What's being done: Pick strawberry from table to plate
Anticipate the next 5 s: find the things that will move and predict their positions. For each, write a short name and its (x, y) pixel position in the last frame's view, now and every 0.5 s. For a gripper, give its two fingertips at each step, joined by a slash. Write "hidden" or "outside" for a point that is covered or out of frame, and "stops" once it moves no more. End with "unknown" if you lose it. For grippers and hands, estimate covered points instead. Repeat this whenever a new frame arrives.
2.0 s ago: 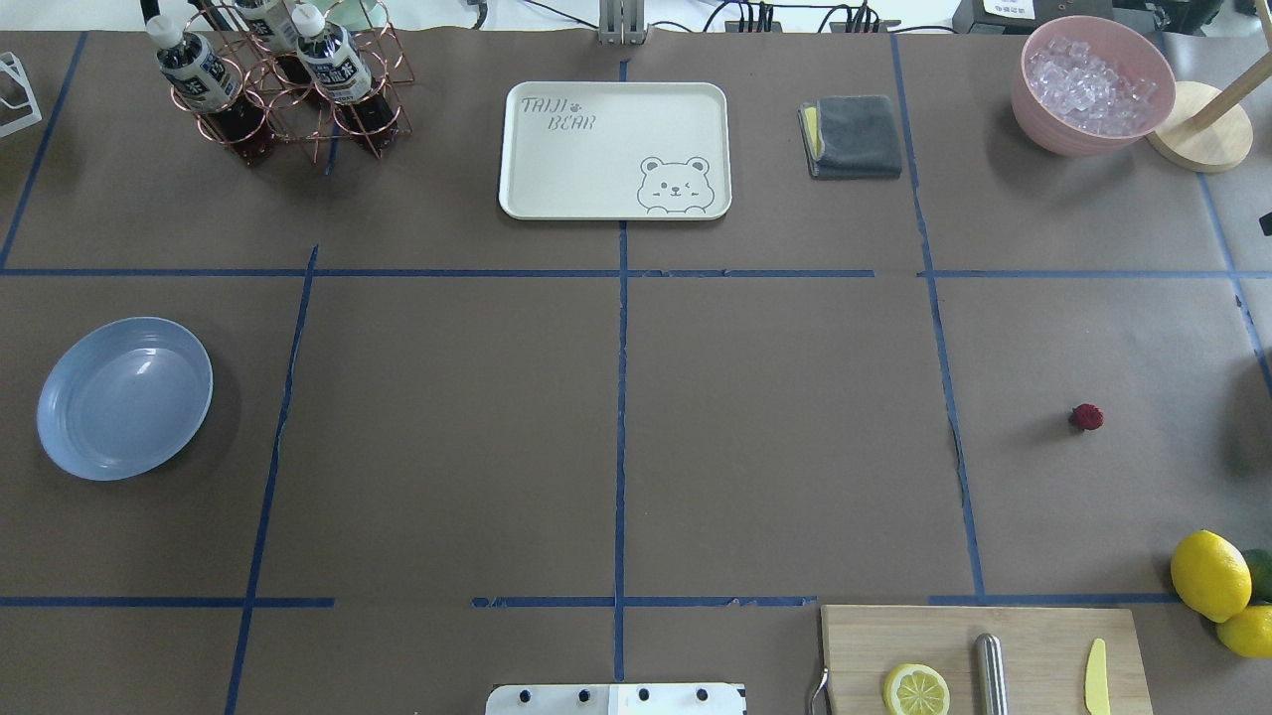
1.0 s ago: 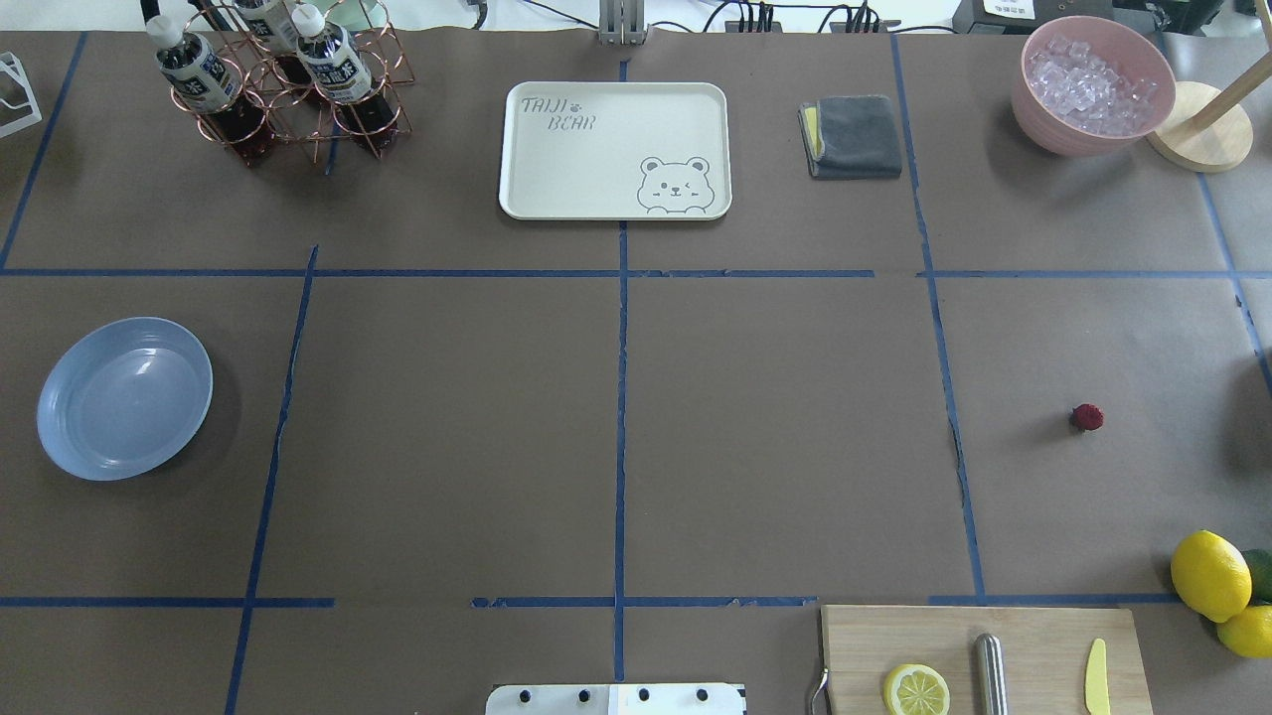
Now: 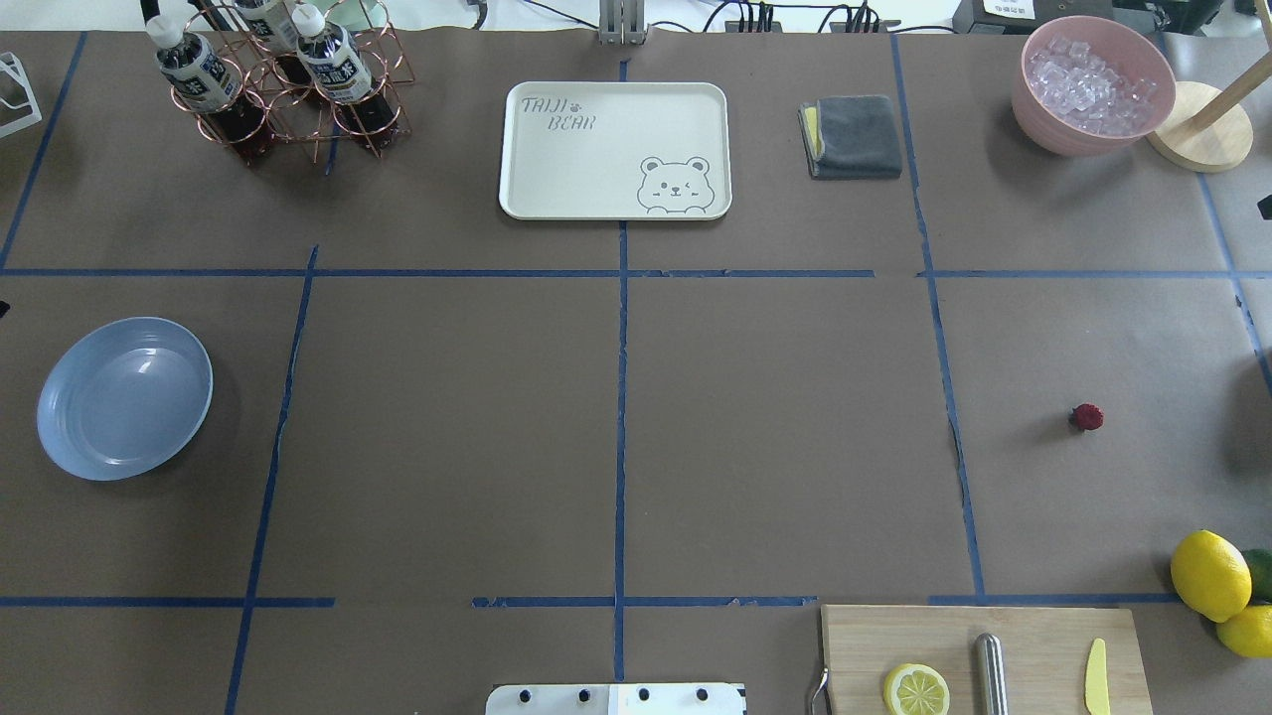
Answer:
blue plate: (125, 397) (125, 397) (125, 397) (124, 397) (130, 389) (193, 359) (342, 288) (513, 325) (601, 389) (624, 407) (624, 407)
robot's left gripper: outside (12, 325)/(59, 350) (41, 351)/(82, 375) (50, 362)/(85, 383) (66, 371)/(71, 374) (109, 327)/(112, 329) (244, 271)/(247, 271) (456, 348)/(460, 347) (532, 403)/(535, 403) (544, 416)/(548, 415) (538, 412)/(559, 409)
robot's right gripper: (1266, 213)/outside (1264, 213)/outside (1265, 216)/outside (1264, 217)/outside (1263, 216)/outside (1261, 212)/outside (1259, 212)/outside (1257, 216)/outside (1257, 217)/outside (1257, 218)/outside (1241, 224)/outside

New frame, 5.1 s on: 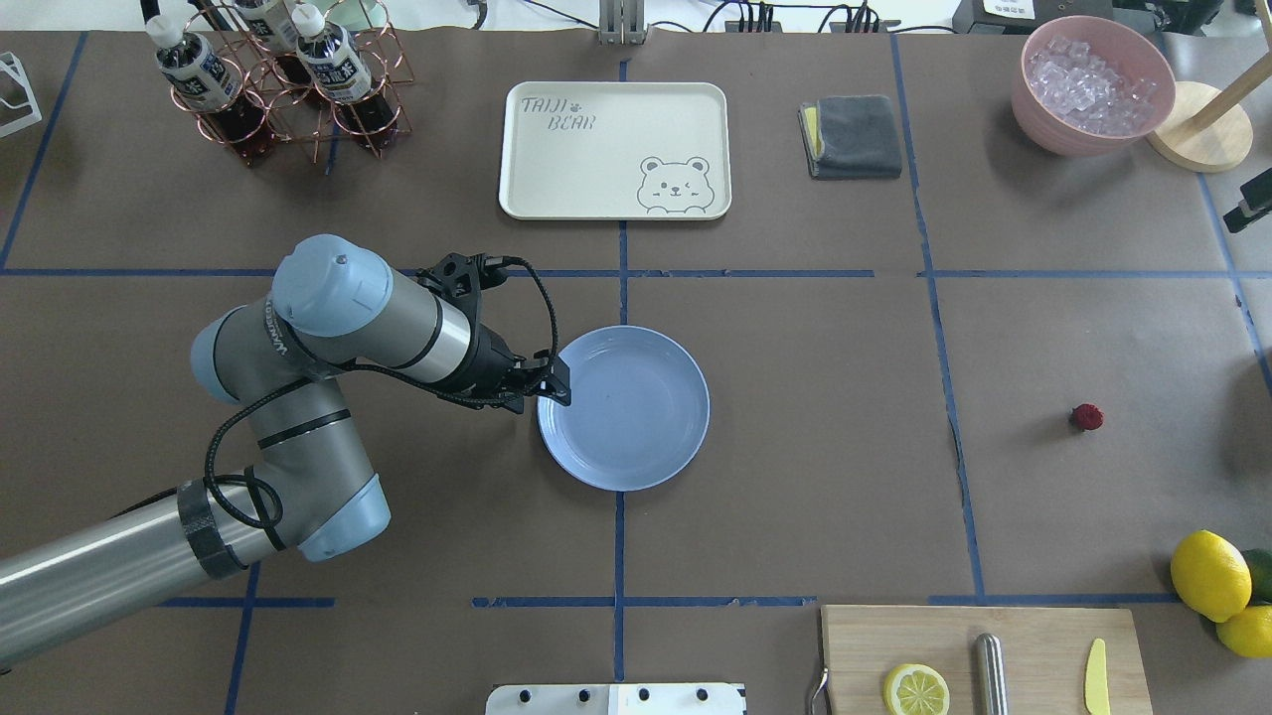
red strawberry: (1085, 417) (1085, 417) (1085, 417) (1084, 419) (1082, 420) (1075, 417) (1075, 417) (1072, 408) (1024, 375) (887, 356) (728, 381)
robot's left gripper: (532, 405)/(562, 400) (493, 350)/(542, 338) (487, 337)/(538, 325) (489, 337)/(540, 323) (488, 336)/(540, 322) (488, 329)/(541, 314) (489, 328)/(543, 312) (489, 328)/(543, 311) (486, 328)/(540, 311) (437, 320)/(491, 303) (305, 304)/(358, 300)
robot's right gripper: (1230, 227)/outside (1118, 273)/(1185, 278) (1029, 344)/(1093, 356) (1039, 370)/(1105, 384) (1029, 412)/(1096, 422) (1035, 421)/(1099, 428) (1049, 418)/(1089, 423) (1059, 411)/(1083, 414) (1012, 367)/(1038, 371) (862, 352)/(890, 358) (706, 382)/(732, 391)

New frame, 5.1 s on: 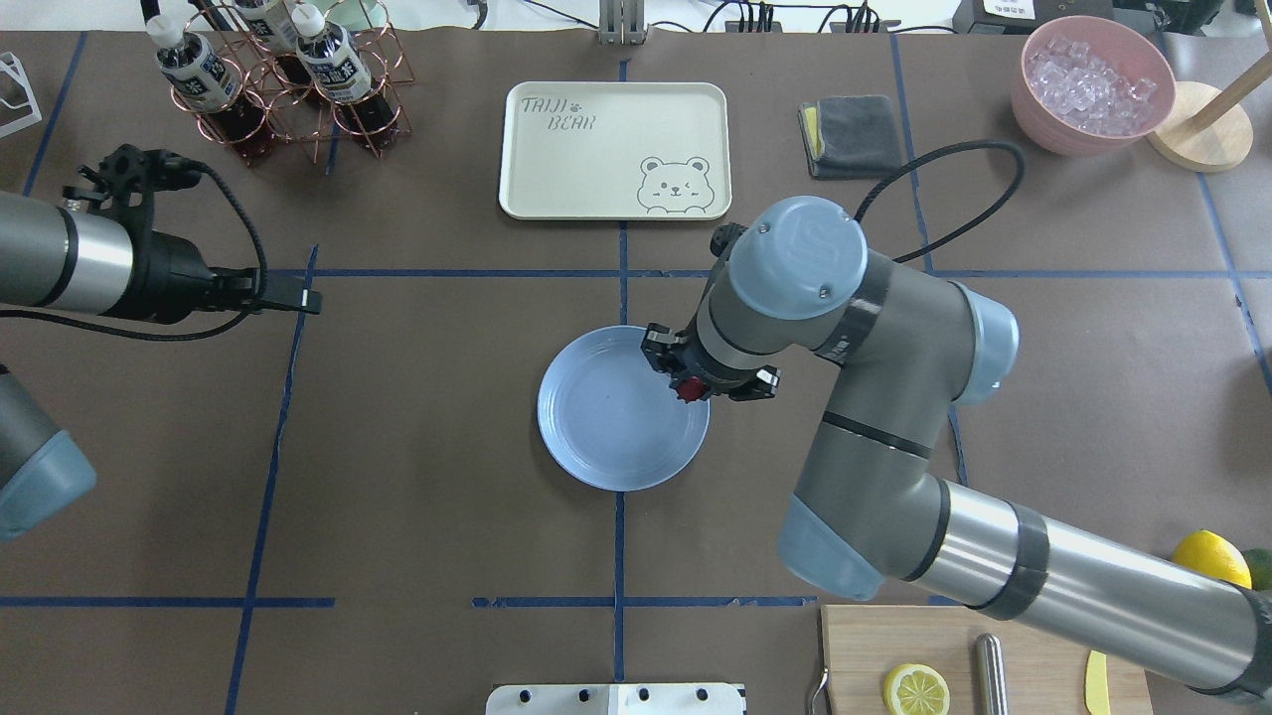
red strawberry: (690, 387) (636, 394) (628, 402) (620, 409) stops
robot's left gripper: (266, 303)/(319, 304) (189, 299)/(244, 307) (186, 298)/(240, 306) (186, 298)/(240, 306) (185, 298)/(239, 306) (142, 284)/(197, 300) (47, 242)/(102, 266) outside outside stops
robot's right gripper: (676, 382)/(702, 392) (611, 392)/(636, 402) (606, 401)/(629, 411) (609, 403)/(633, 412) (594, 394)/(653, 417) (644, 371)/(715, 401) (786, 328)/(860, 356) (941, 300)/(1018, 317) (1045, 284)/(1126, 291) (1115, 279)/(1198, 280) (1163, 280)/(1244, 281)

